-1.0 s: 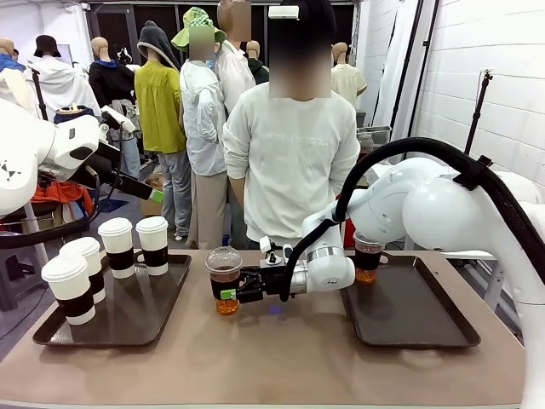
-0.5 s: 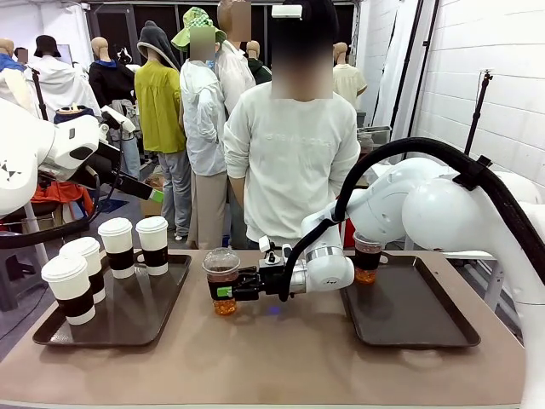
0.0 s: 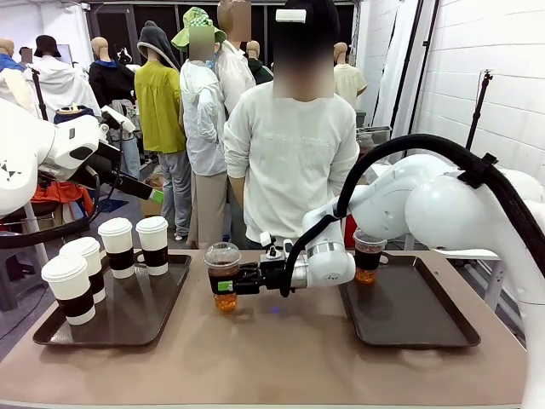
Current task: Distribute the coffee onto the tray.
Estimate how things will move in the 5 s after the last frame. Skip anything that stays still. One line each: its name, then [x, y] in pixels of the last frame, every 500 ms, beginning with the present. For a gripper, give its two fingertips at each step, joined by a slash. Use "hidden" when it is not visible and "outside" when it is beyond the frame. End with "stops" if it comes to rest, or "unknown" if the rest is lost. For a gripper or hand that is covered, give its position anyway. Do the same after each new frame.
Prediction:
clear plastic cup of iced coffee: [223, 276] [253, 262] [283, 248] [311, 243] [332, 245] [351, 253] [365, 262] [369, 272] [370, 281] [372, 284] [374, 284]
robot's right gripper: [220, 276]/[218, 285] [245, 245]/[244, 253] [281, 240]/[281, 248] [305, 246]/[305, 255] [327, 248]/[326, 256] [346, 256]/[344, 264] [361, 264]/[360, 272] [365, 274]/[364, 283] [366, 282]/[366, 292] [366, 285]/[366, 296] [370, 285]/[370, 298]

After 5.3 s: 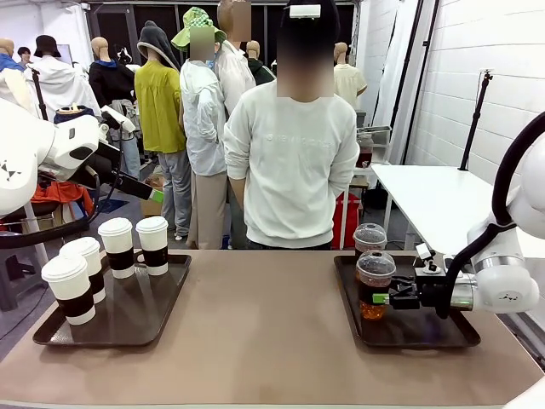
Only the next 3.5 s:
robot's right gripper: [374, 285]/[373, 298] [383, 284]/[383, 296] [393, 286]/[394, 299] stops

